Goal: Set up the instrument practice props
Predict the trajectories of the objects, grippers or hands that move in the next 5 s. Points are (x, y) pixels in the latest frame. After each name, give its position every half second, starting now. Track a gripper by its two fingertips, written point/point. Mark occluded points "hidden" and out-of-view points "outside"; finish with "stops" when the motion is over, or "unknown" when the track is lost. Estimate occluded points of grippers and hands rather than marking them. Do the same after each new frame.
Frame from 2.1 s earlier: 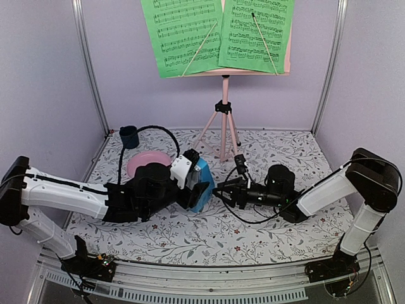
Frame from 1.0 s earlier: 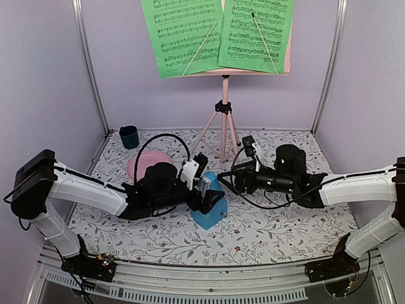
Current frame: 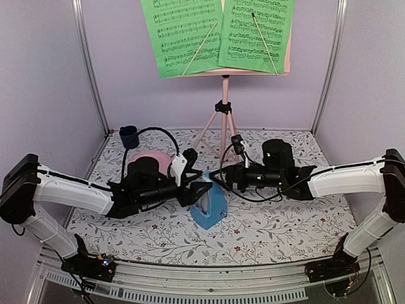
clear plastic metronome cover: (202, 196) (202, 196) (200, 196) (198, 197) (199, 197) (200, 198) (200, 198) (201, 197) (200, 197) (175, 199) (165, 196)
robot's left gripper: (202, 173)/(211, 184) (202, 175)/(209, 184) (201, 176)/(207, 185) (198, 178)/(205, 187) (199, 179)/(205, 188) (202, 178)/(209, 188) (202, 178)/(208, 187) (199, 179)/(206, 188) (199, 184)/(205, 196) (173, 169)/(180, 176) (156, 178)/(165, 180)
robot's right gripper: (211, 175)/(225, 170) (210, 175)/(224, 170) (209, 176)/(222, 171) (209, 177)/(220, 172) (211, 177)/(223, 172) (210, 177)/(221, 174) (205, 177)/(215, 176) (207, 180)/(214, 178) (212, 173)/(219, 171) (215, 173)/(225, 170) (212, 174)/(222, 170)

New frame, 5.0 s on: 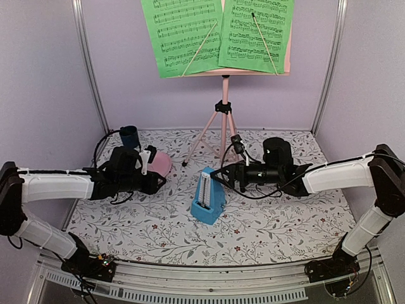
clear plastic metronome cover: (165, 196) (169, 206) (171, 214) stops
robot's left gripper: (156, 179)/(165, 181) (162, 188)/(170, 190) (165, 181)/(174, 184) (188, 192)/(192, 195) (191, 197)/(195, 199) (194, 196)/(198, 198) (196, 198)/(200, 201) (196, 198)/(200, 201) (196, 198)/(200, 200) (192, 191)/(199, 195) (188, 188)/(197, 193)
robot's right gripper: (212, 175)/(223, 171) (220, 180)/(232, 175) (223, 204)/(233, 201) (219, 196)/(225, 195) (220, 189)/(230, 187) (222, 186)/(237, 181) (210, 183)/(226, 178) (212, 182)/(222, 179) (217, 189)/(230, 185) (209, 195)/(228, 188) (206, 183)/(227, 177)

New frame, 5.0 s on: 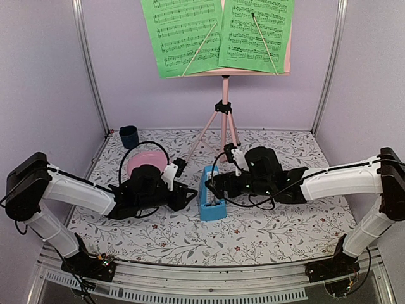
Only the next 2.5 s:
robot's left gripper: (188, 188)/(197, 193) (186, 186)/(196, 192) (183, 184)/(193, 190) (167, 174)/(177, 179) (130, 156)/(149, 156) (122, 142)/(141, 139)
robot's right gripper: (206, 183)/(227, 177) (210, 182)/(230, 176) (231, 183)/(250, 179) (261, 164)/(280, 165) (283, 148)/(301, 150) (301, 136)/(314, 140)

